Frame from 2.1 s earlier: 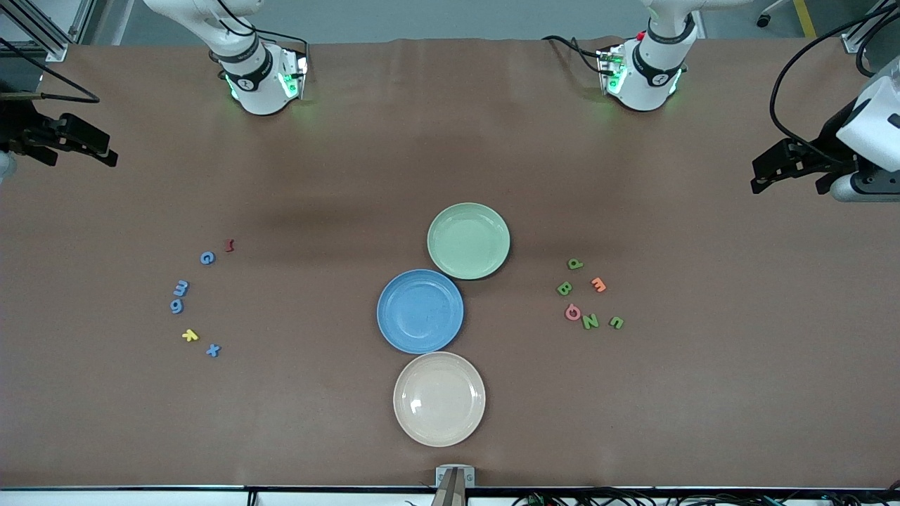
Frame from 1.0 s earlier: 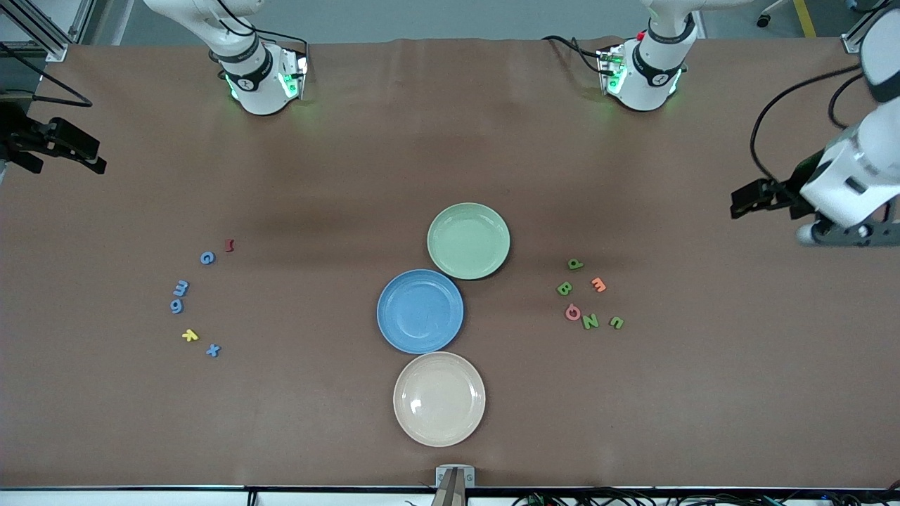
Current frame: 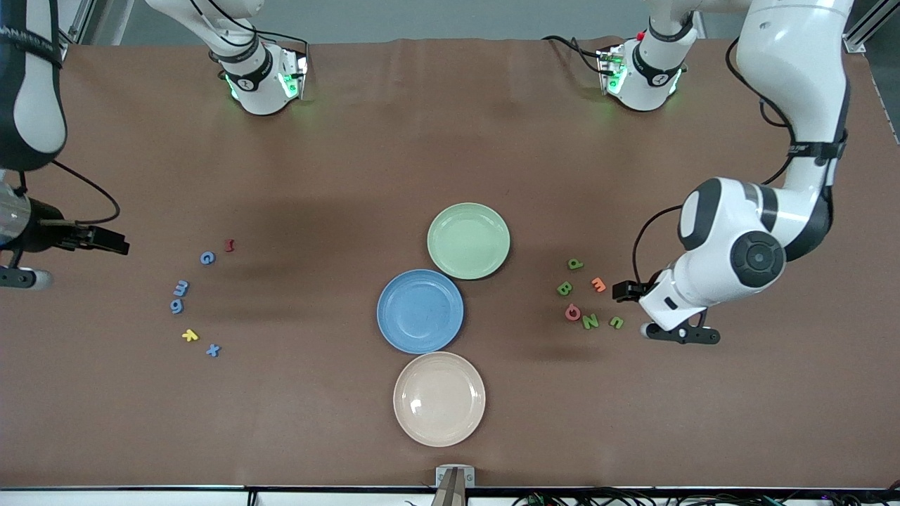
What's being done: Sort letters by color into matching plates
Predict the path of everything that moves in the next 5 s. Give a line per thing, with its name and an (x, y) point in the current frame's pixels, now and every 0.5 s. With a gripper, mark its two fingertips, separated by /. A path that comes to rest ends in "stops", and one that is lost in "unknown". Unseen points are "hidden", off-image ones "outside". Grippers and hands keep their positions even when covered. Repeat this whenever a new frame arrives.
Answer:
robot's left gripper: (620, 299)/(662, 303) (608, 301)/(647, 305) (606, 311)/(637, 315) (606, 318)/(633, 322) (607, 321)/(630, 324) (607, 323)/(627, 326) (613, 326)/(623, 327) (611, 325)/(622, 325) (571, 291)/(582, 290) (497, 250)/(508, 248) (471, 235)/(481, 233)
robot's right gripper: (78, 247)/(127, 250) (110, 257)/(147, 260) (148, 259)/(177, 263) (172, 261)/(198, 265) (186, 263)/(211, 266) (189, 261)/(213, 264) (192, 259)/(215, 262) (194, 257)/(217, 260) (196, 258)/(216, 260) (201, 257)/(213, 259) (196, 254)/(209, 256)

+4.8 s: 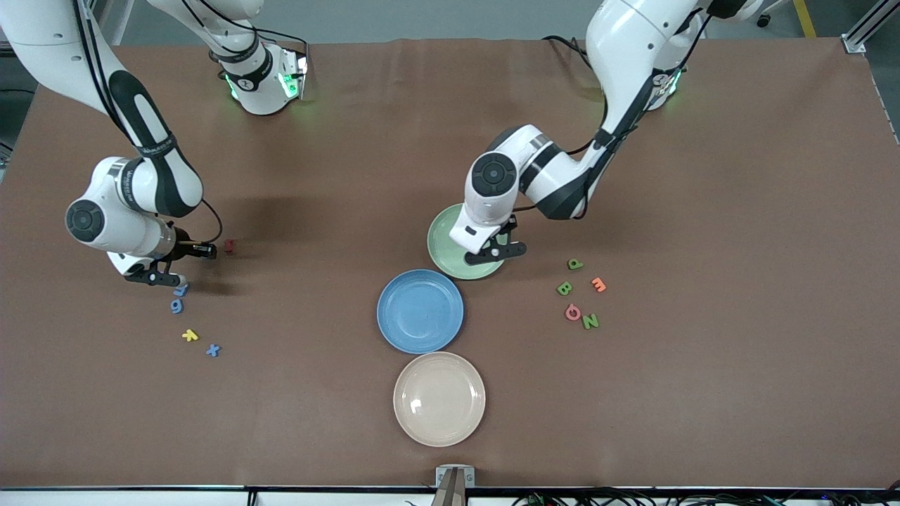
robot's left gripper: (478, 239)/(488, 237) (463, 230)/(472, 228) (459, 229)/(470, 226) (455, 236)/(476, 231) (489, 252)/(511, 248) (532, 259)/(554, 256) (559, 266)/(581, 263) (562, 265)/(584, 262) stops
robot's right gripper: (200, 252)/(213, 253) (228, 261)/(240, 265) (314, 273)/(326, 280) (368, 288)/(378, 297) (389, 286)/(399, 295) (393, 284)/(403, 293) (391, 283)/(404, 296) (381, 279)/(407, 304) (355, 293)/(383, 316) (288, 319)/(322, 333) (219, 340)/(257, 345)

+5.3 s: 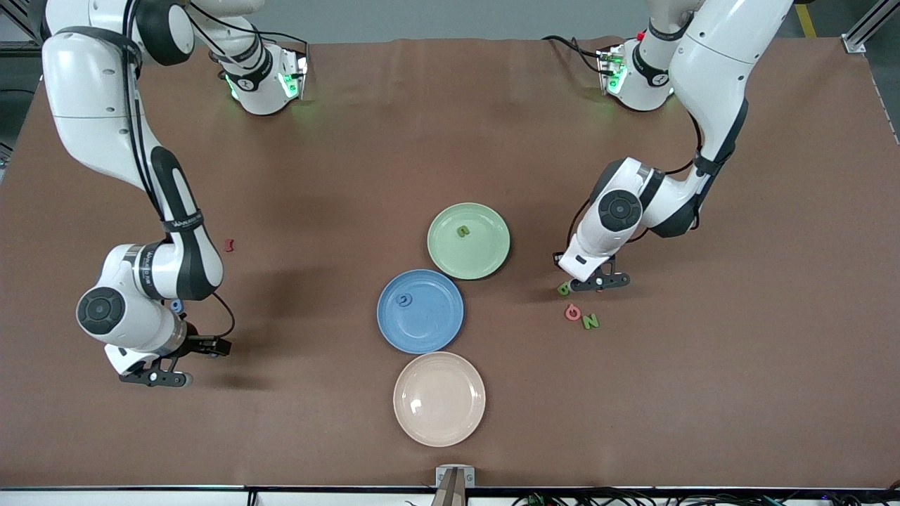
robot's left gripper: (569, 268)/(582, 266) (561, 267)/(575, 265) (526, 248)/(541, 247) (480, 234)/(494, 231) (471, 224)/(485, 222) (470, 223)/(487, 221) (470, 231)/(497, 227) (507, 263)/(535, 256) (535, 281)/(567, 265) (547, 283)/(571, 267) (555, 289)/(576, 276)
robot's right gripper: (186, 348)/(224, 352) (195, 348)/(231, 352) (199, 343)/(227, 353) (202, 342)/(227, 353) (205, 345)/(222, 352) (208, 348)/(216, 351) (208, 348)/(217, 351) (252, 343)/(260, 347) (322, 327)/(329, 334) (382, 317)/(389, 325) (406, 318)/(412, 325)

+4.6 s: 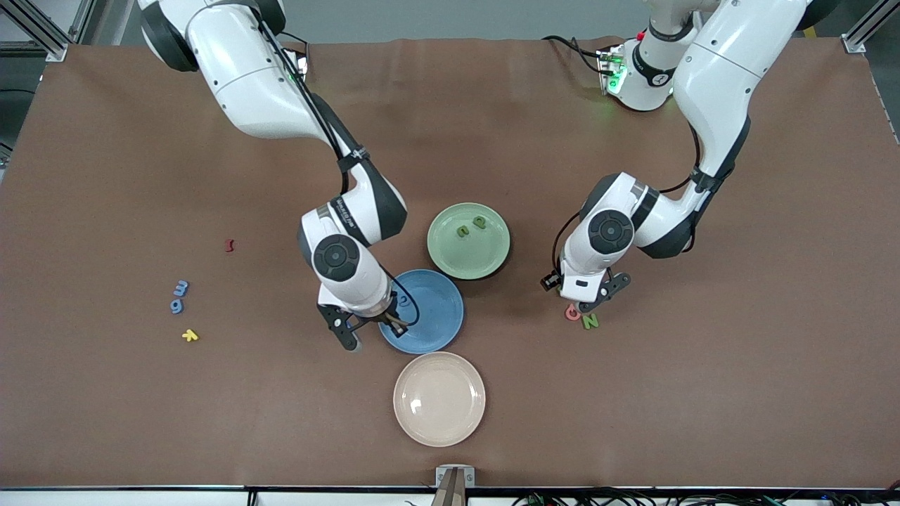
robot's left gripper: (551, 284)/(573, 269) (554, 292)/(574, 278) (552, 297)/(571, 284) (555, 296)/(566, 289) (554, 297)/(565, 290) (521, 283)/(532, 275) (468, 254)/(480, 248) (464, 250)/(476, 244) (459, 253)/(481, 241) (474, 267)/(495, 256) (531, 302)/(554, 293)
robot's right gripper: (393, 317)/(399, 324) (406, 318)/(412, 326) (395, 310)/(414, 336) (339, 312)/(368, 336) (220, 316)/(257, 326) (144, 323)/(182, 319) (142, 322)/(179, 313) (155, 317)/(189, 308) (158, 313)/(184, 306) (172, 310)/(182, 307) (228, 314)/(239, 315)

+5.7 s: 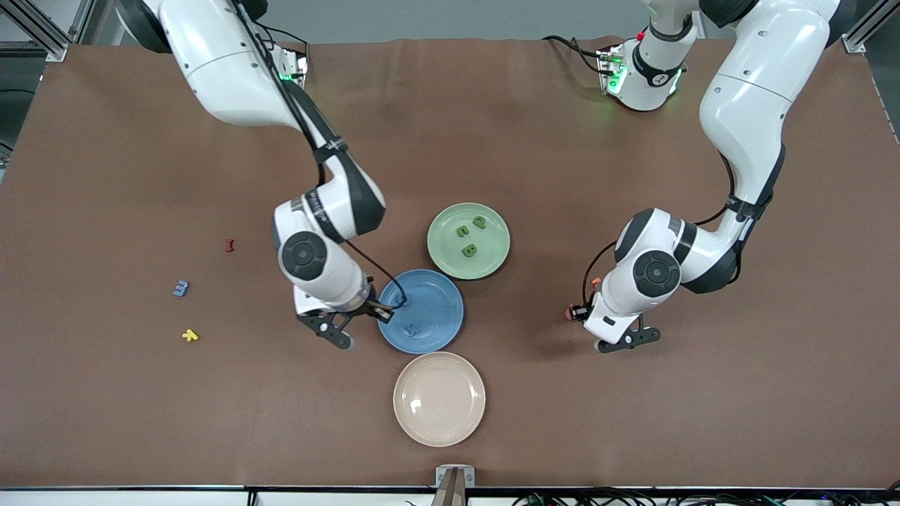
robot's left gripper: (579, 318)/(602, 312) (582, 318)/(604, 313) (584, 323)/(605, 318) (583, 326)/(603, 322) (587, 327)/(599, 324) (570, 312)/(583, 308) (496, 256)/(509, 252) (458, 221)/(470, 217) (457, 217)/(469, 212) (453, 216)/(470, 210) (456, 224)/(475, 217)
robot's right gripper: (372, 309)/(381, 314) (413, 300)/(421, 306) (383, 301)/(408, 319) (269, 303)/(306, 318) (186, 296)/(223, 303) (149, 292)/(185, 296) (163, 290)/(192, 292) (172, 292)/(182, 293) (203, 296)/(214, 298) (324, 302)/(334, 308) (402, 295)/(411, 302)

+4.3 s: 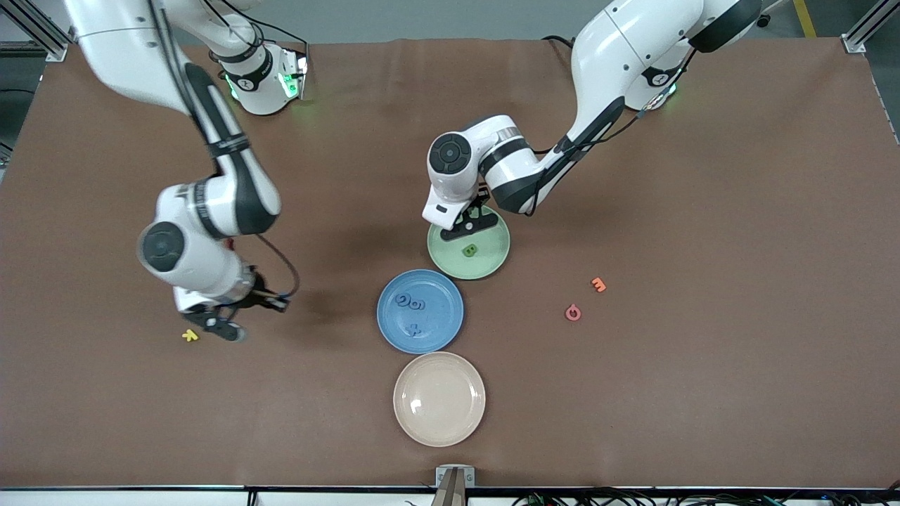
robot's left gripper: (455, 215)/(468, 211) (453, 217)/(471, 211) (472, 247)/(494, 237) (489, 271)/(525, 256) (529, 281)/(568, 269) (612, 285)/(653, 279) (689, 282)/(731, 275) (773, 236)/(822, 232) (768, 207)/(826, 207) (764, 196)/(822, 195) (764, 196)/(823, 195)
robot's right gripper: (271, 303)/(281, 307) (378, 301)/(387, 308) (422, 294)/(430, 300) (420, 297)/(441, 315) (354, 303)/(389, 319) (208, 302)/(253, 305) (87, 264)/(137, 267) (51, 257)/(105, 261) (58, 244)/(111, 248) (50, 231)/(102, 234) (56, 209)/(107, 211)

